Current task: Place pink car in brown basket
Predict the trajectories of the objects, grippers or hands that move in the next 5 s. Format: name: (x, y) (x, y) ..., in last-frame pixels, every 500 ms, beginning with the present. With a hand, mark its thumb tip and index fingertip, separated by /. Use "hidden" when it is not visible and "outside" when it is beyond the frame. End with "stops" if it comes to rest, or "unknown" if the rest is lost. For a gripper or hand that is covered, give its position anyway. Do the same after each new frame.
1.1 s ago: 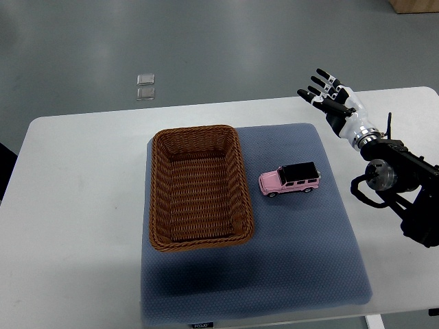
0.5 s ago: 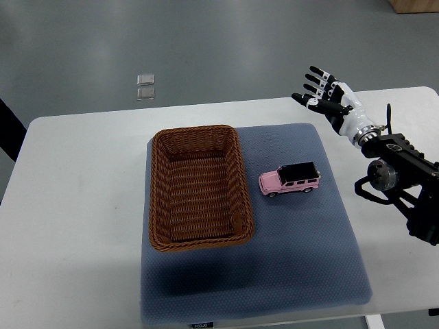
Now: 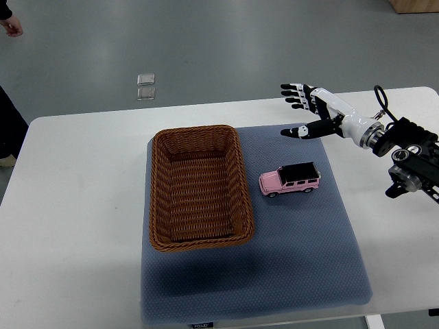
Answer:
pink toy car: (289, 180) (289, 180) (289, 180) (290, 180) (288, 152) (245, 105) (194, 147) (197, 166) (201, 176) stops
white and black robot hand: (282, 132)/(282, 86) (294, 166)/(275, 121) (304, 192)/(274, 153) (302, 191)/(279, 165) (296, 163)/(278, 136) (253, 118)/(236, 86) (209, 157)/(183, 128) (208, 171)/(185, 140) (221, 153)/(199, 107) (272, 105)/(288, 67) (300, 84)/(322, 69)

